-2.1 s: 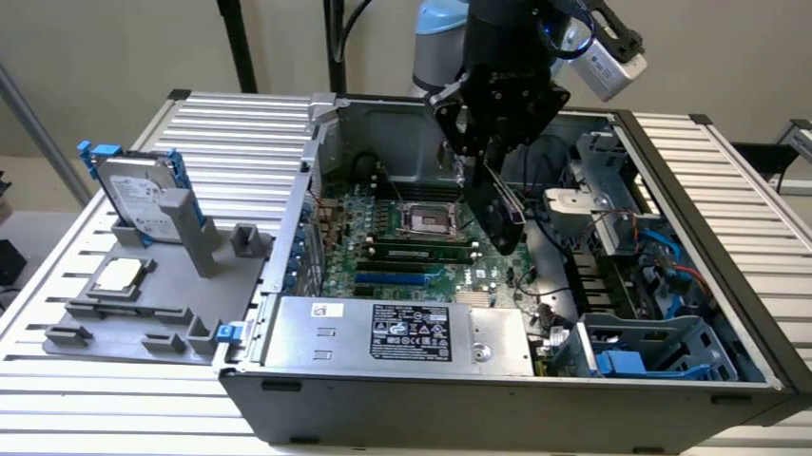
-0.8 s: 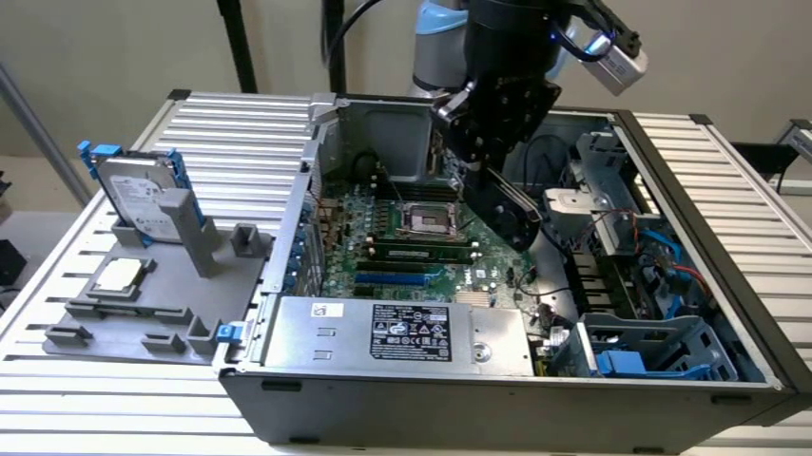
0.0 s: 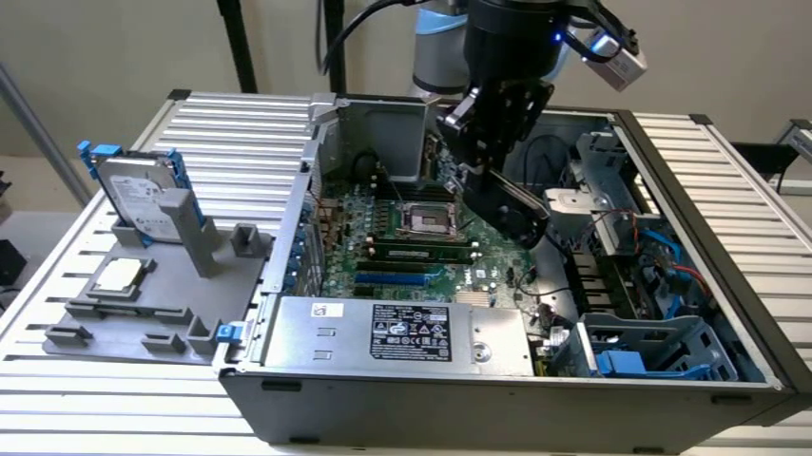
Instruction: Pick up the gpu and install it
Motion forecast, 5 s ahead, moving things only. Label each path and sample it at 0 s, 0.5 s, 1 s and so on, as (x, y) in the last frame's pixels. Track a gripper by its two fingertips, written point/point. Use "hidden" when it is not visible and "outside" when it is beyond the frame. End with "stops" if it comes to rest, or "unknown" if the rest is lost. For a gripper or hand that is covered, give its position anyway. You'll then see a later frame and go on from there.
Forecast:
graphics card with black cooler: (481, 195) (481, 195) (480, 196) (479, 197) (479, 198) (478, 199) (478, 200) (477, 201) (474, 201) (464, 201) (445, 203)
gripper: (488, 179)/(477, 186) (488, 181)/(478, 188) (487, 183)/(479, 191) (486, 185)/(479, 194) (485, 187)/(480, 196) (484, 188)/(481, 198) (483, 190)/(481, 200) (483, 191)/(482, 201) (481, 191)/(481, 202) (469, 192)/(470, 202) (449, 193)/(448, 203)

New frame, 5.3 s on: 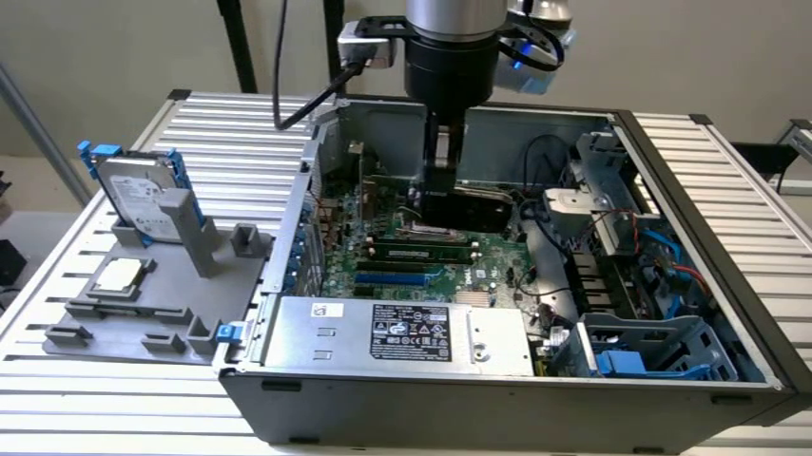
graphics card with black cooler: (434, 204) (426, 208) (418, 213) (410, 221) (400, 231) (397, 235) (394, 240) (389, 245) (387, 250) stops
gripper: (439, 194)/(438, 205) (430, 200)/(429, 210) (424, 206)/(424, 217) (414, 212)/(414, 224) (406, 219)/(405, 231) (404, 225)/(403, 236) (400, 230)/(399, 242) (396, 236)/(395, 247) (396, 241)/(394, 252) (394, 245)/(393, 257) (392, 248)/(391, 259)

